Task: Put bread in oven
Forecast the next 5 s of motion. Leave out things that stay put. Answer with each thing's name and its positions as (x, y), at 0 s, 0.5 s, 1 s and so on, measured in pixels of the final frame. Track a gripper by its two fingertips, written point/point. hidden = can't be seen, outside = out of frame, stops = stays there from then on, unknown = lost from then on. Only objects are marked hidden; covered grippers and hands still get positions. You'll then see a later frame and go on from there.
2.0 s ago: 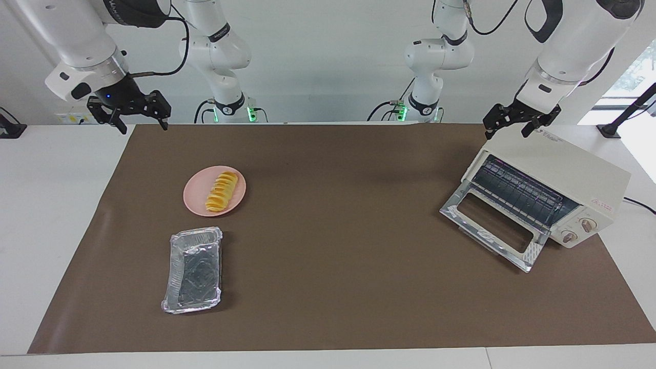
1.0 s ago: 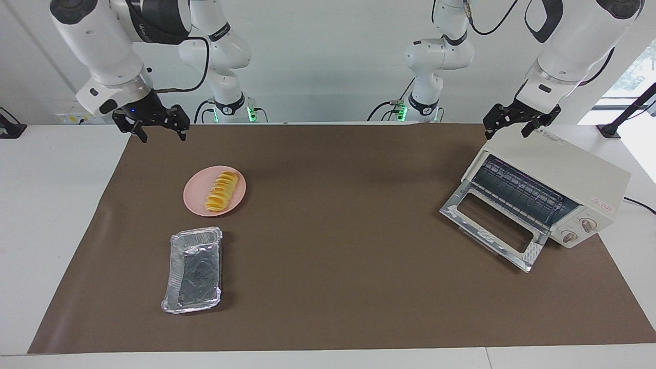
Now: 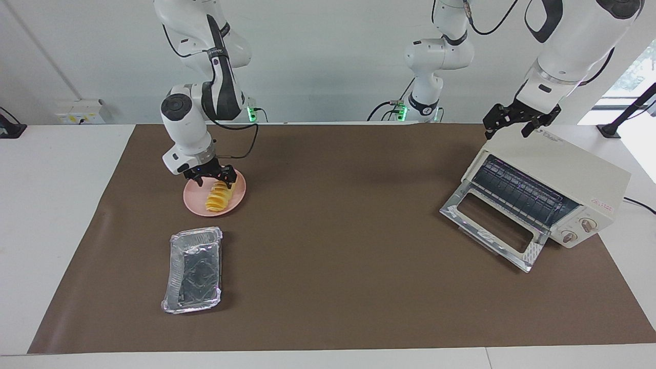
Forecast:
yellow ridged bread: (221, 192) (221, 192) (221, 192) (218, 190) (206, 197) (195, 226) (198, 263) (199, 271) stops
robot's right gripper: (202, 185)/(229, 187) (204, 193)/(230, 196) (210, 197)/(227, 199) (213, 195)/(217, 195) (191, 199)/(196, 199) (187, 238)/(192, 238) (193, 271)/(197, 271) (194, 279)/(200, 278) (175, 269)/(206, 265) (145, 271)/(180, 262) (156, 279)/(183, 270)

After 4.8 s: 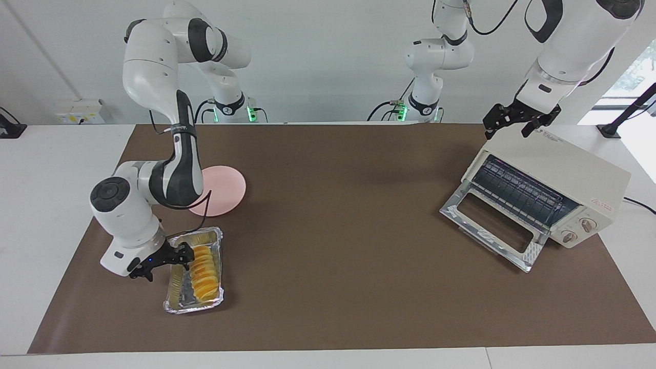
yellow ridged bread: (203, 273) (203, 273) (201, 267) (257, 239) (314, 214) (357, 215) stops
aluminium foil tray: (195, 270) (194, 270) (196, 265) (255, 236) (315, 210) (359, 210) stops
robot's left gripper: (491, 136)/(525, 133) (491, 136)/(525, 133) (491, 136)/(525, 133) (491, 136)/(525, 133) (491, 136)/(525, 133) (491, 136)/(525, 133) (491, 136)/(525, 133) (491, 136)/(525, 133) (491, 136)/(525, 133) (486, 135)/(521, 132) (437, 150)/(470, 148)
robot's right gripper: (152, 278)/(185, 268) (165, 277)/(177, 273) (172, 270)/(172, 269) (206, 235)/(206, 235) (299, 205)/(300, 205) (336, 208)/(336, 208) (337, 207)/(341, 207) (303, 198)/(331, 199) (224, 201)/(257, 199) (167, 196)/(202, 190) (142, 151)/(178, 146)

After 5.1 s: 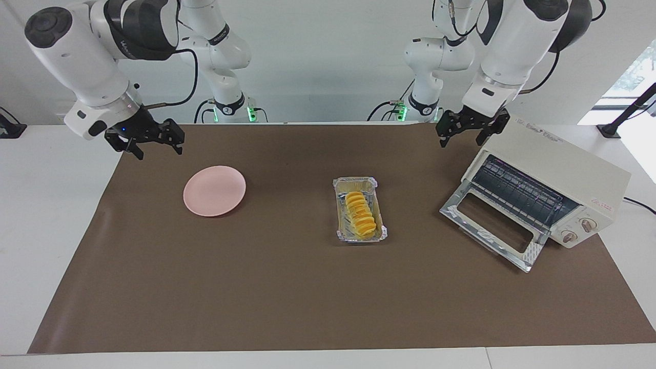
yellow ridged bread: (360, 214) (360, 214) (360, 214) (360, 214) (369, 214) (410, 213) (483, 208) (514, 201) (517, 194) stops
aluminium foil tray: (360, 209) (360, 209) (360, 209) (360, 209) (369, 210) (407, 210) (484, 207) (516, 199) (518, 192) stops
robot's left gripper: (420, 160)/(452, 158) (342, 208)/(371, 203) (334, 211)/(352, 208) (333, 213)/(347, 210) (339, 211)/(340, 211) (365, 211)/(366, 211) (473, 218)/(473, 217) (503, 208)/(504, 208) (504, 200)/(504, 199) (505, 197)/(506, 197) (505, 206)/(521, 188)
robot's right gripper: (140, 144)/(177, 140) (128, 139)/(166, 137) (123, 134)/(162, 131) stops

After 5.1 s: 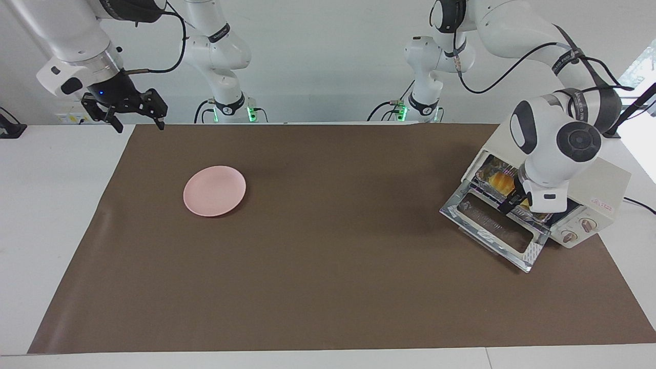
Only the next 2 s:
robot's left gripper: (507, 207)/(528, 186) (514, 160)/(545, 149) (498, 137)/(530, 130) (494, 132)/(527, 127) (492, 133)/(525, 129)

